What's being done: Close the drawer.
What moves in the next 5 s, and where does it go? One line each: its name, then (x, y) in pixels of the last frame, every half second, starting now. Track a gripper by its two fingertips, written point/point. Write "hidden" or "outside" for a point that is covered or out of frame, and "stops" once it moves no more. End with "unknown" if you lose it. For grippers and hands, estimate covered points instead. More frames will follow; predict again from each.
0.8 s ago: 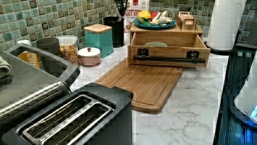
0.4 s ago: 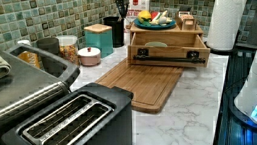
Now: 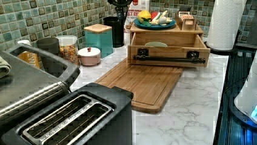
wooden drawer with black handle: (167, 49) (167, 49) (167, 49) (167, 49) (167, 49) (167, 49) (167, 49) (167, 48) (167, 47) (167, 43) (166, 39)
black robot gripper: (122, 26)/(123, 25) (125, 33)/(126, 32) (129, 42)/(131, 41) (137, 58)/(139, 56) (148, 70)/(149, 68) (156, 72)/(157, 70) (162, 72)/(163, 71) (164, 71)/(165, 69) (167, 69)/(167, 67) (166, 63)/(166, 62) (165, 58)/(165, 57)

